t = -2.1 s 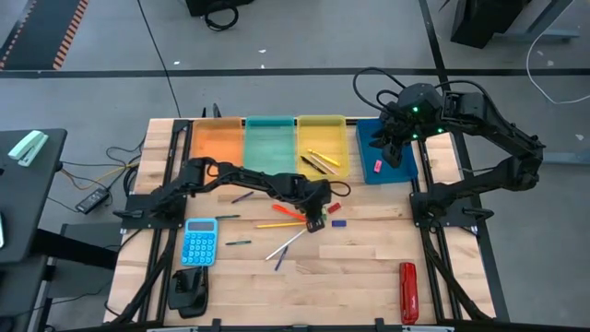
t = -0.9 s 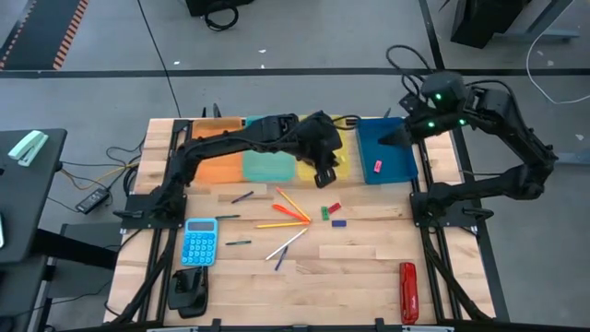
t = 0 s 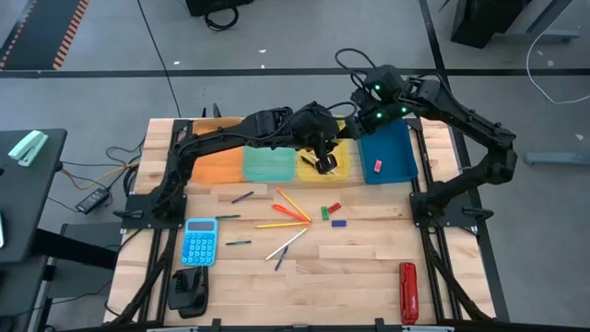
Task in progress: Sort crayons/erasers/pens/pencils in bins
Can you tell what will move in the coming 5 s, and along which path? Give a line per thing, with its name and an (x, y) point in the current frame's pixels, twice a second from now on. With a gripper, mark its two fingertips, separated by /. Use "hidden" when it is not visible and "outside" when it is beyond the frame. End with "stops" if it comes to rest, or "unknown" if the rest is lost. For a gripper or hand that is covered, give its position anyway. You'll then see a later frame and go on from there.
robot's left gripper: (333, 139)/(336, 144) (337, 137)/(339, 143) (336, 136)/(338, 142) (336, 136)/(338, 142) (316, 122)/(321, 131) (301, 104)/(309, 117) (297, 114)/(304, 124) (294, 131)/(302, 141) (297, 144)/(304, 154) (269, 144)/(273, 156) (250, 141)/(253, 154)
robot's right gripper: (336, 138)/(342, 135) (336, 139)/(342, 137) (339, 143)/(344, 140) (339, 139)/(342, 138) (350, 135)/(351, 134) (379, 137)/(380, 136) (373, 137)/(377, 134) (361, 140)/(365, 136) (345, 170)/(347, 164) (310, 173)/(312, 167) (301, 198)/(304, 191)

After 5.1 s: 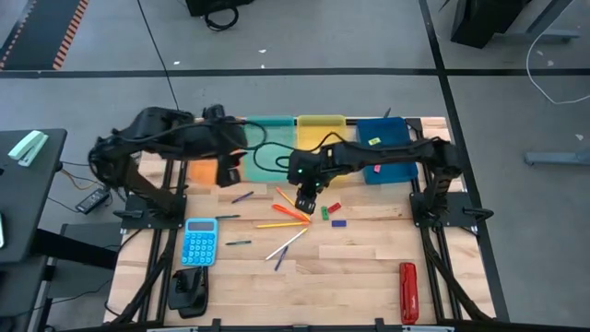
orange pen: (289, 212) (289, 212) (289, 212) (289, 212) (289, 212) (289, 212) (287, 213) (282, 217) stops
robot's left gripper: (242, 141)/(245, 154) (223, 173)/(226, 184) (222, 181)/(226, 190) (222, 189)/(225, 196) (221, 196)/(224, 202) (220, 198)/(223, 203) (220, 198)/(224, 203) (220, 198)/(224, 203) (221, 195)/(224, 200) (221, 195)/(224, 200) (228, 194)/(232, 199)
robot's right gripper: (298, 201)/(301, 194) (282, 199)/(285, 192) (284, 208)/(287, 201) (280, 213)/(281, 206) (278, 212)/(280, 205) (278, 211)/(280, 204) (275, 209)/(275, 207) (259, 185)/(260, 184) (287, 221)/(287, 217) (286, 227)/(286, 222) (277, 222)/(278, 217)

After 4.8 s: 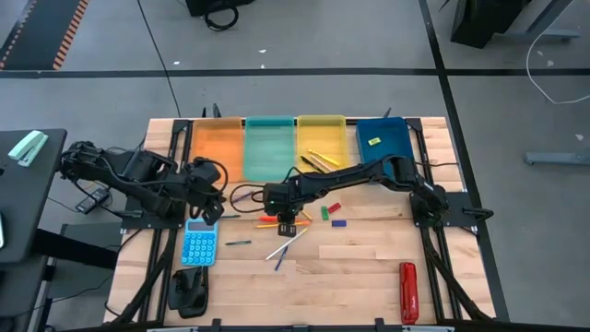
orange pen: (278, 219) (280, 222) (279, 214) (278, 206) (284, 172) (303, 144) (320, 154) (321, 164) stops
robot's right gripper: (280, 222)/(280, 217) (284, 227)/(285, 222) (285, 226)/(285, 223) (287, 224)/(286, 222) (282, 171)/(283, 169) (307, 140)/(308, 138) (325, 159)/(326, 158) (322, 159)/(326, 154) (298, 181)/(300, 175) (298, 219)/(298, 213) (316, 219)/(316, 212)

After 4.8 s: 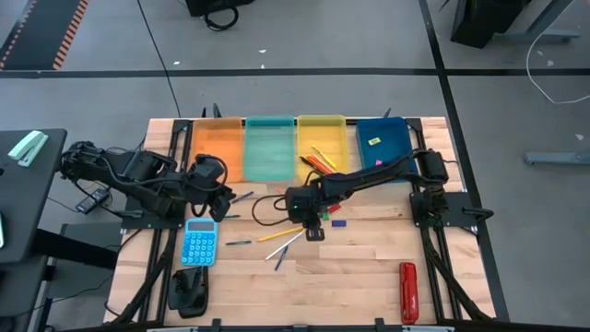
green eraser: (324, 213) (324, 213) (324, 213) (324, 213) (324, 213) (324, 213) hidden hidden hidden (373, 177) hidden
robot's right gripper: (304, 226)/(303, 220) (318, 212)/(322, 206) (321, 216)/(329, 210) (321, 220)/(330, 216) (321, 219)/(328, 215) (322, 216)/(326, 214) (333, 201)/(337, 198) (369, 169)/(374, 167) (373, 169)/(381, 167) (355, 172)/(364, 169) (333, 200)/(340, 195)

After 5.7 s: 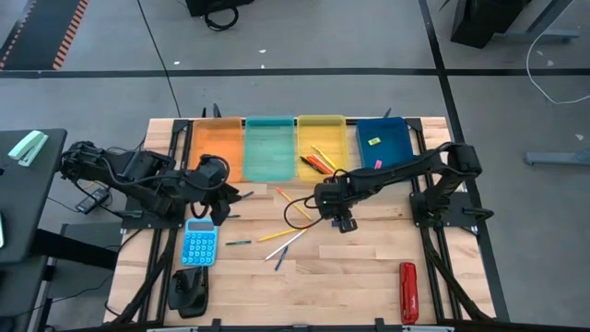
robot's right gripper: (333, 216)/(331, 207) (335, 212)/(331, 204) (336, 208)/(333, 201) (325, 210)/(325, 209) (346, 170)/(347, 170) (365, 143)/(366, 142) (381, 148)/(383, 147) (383, 151)/(387, 151) (376, 155)/(386, 153) (359, 188)/(365, 181) (347, 224)/(349, 214)

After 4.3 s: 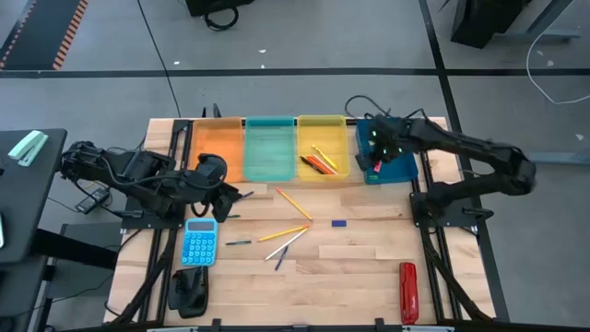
blue eraser: (338, 223) (338, 223) hidden hidden hidden hidden (338, 223) hidden hidden (379, 159) hidden
robot's left gripper: (239, 191)/(242, 196) (242, 195)/(244, 200) (242, 194)/(244, 199) (241, 194)/(244, 199) (241, 194)/(244, 199) (241, 194)/(244, 199) (242, 193)/(245, 198) (241, 193)/(244, 198) (241, 193)/(244, 198) (241, 195)/(244, 200) (221, 190)/(226, 194)
robot's right gripper: (365, 163)/(373, 160) (351, 220)/(353, 209) (338, 231)/(339, 220) (338, 230)/(338, 219) (343, 229)/(343, 219) (339, 225)/(340, 219) (338, 223)/(339, 218) (369, 173)/(373, 171) (385, 152)/(390, 151) (384, 146)/(394, 147) (372, 159)/(382, 158)

